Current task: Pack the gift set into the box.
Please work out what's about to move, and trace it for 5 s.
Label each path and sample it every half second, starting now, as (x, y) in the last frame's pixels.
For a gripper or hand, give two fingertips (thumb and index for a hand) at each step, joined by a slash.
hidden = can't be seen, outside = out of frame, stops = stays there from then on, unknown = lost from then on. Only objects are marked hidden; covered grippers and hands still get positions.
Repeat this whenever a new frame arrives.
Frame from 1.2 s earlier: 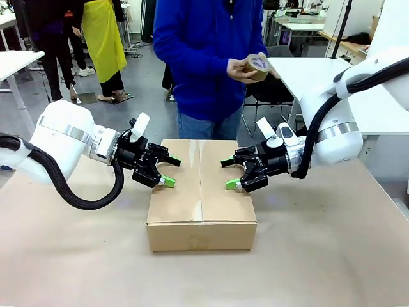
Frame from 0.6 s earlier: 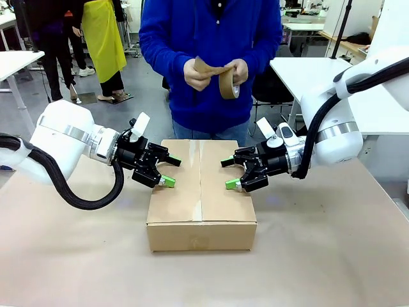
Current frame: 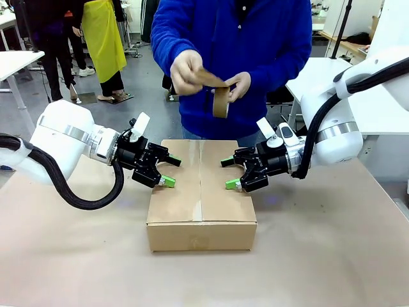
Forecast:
brown packing tape roll: (221, 102) (213, 113) (207, 118) (203, 121) (203, 121) (202, 122) (202, 121) (203, 125) (206, 134) (217, 132) (234, 132)
hand on the left: (200, 77)/(202, 86) (207, 198)/(202, 200) (208, 230)/(202, 235) (225, 230)/(208, 242) (234, 205)/(214, 242) (228, 168)/(212, 204) (226, 148)/(209, 181) (226, 137)/(209, 167) (223, 129)/(210, 154) (211, 130)/(205, 144) (204, 125)/(203, 134)
hand on the right: (225, 83)/(229, 96) (212, 102)/(219, 114) (206, 112)/(214, 122) (203, 116)/(211, 125) (202, 117)/(210, 125) (201, 116)/(209, 127) (203, 114)/(210, 125) (206, 118)/(211, 128) (207, 125)/(212, 135) (213, 126)/(221, 135) (228, 123)/(240, 132)

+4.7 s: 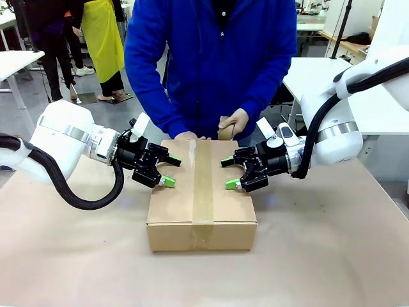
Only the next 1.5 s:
brown packing tape roll: (226, 130) (240, 132) hidden hidden
hand on the left: (205, 138)/(201, 145) (204, 116)/(204, 127) outside outside
hand on the right: (219, 126)/(231, 135) (234, 121)/(245, 130) (242, 145)/(247, 152) (247, 146)/(252, 153)
robot's left gripper: (175, 185)/(181, 164) (167, 177)/(175, 156) (79, 159)/(88, 138) (83, 157)/(92, 136)
robot's right gripper: (222, 166)/(226, 184) (229, 155)/(232, 171) (331, 137)/(326, 145) (323, 138)/(318, 147)

